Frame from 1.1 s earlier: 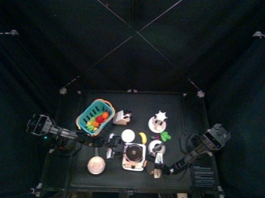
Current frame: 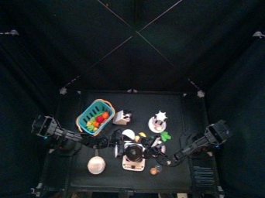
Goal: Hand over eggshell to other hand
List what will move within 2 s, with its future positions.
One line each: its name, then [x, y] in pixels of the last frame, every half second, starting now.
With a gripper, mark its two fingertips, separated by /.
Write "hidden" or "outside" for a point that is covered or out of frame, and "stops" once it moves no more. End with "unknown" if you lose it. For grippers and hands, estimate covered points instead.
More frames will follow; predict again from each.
left gripper: [131, 139]/[128, 152] [133, 137]/[131, 148] [134, 135]/[133, 144] [135, 134]/[133, 142] [134, 135]/[133, 140]

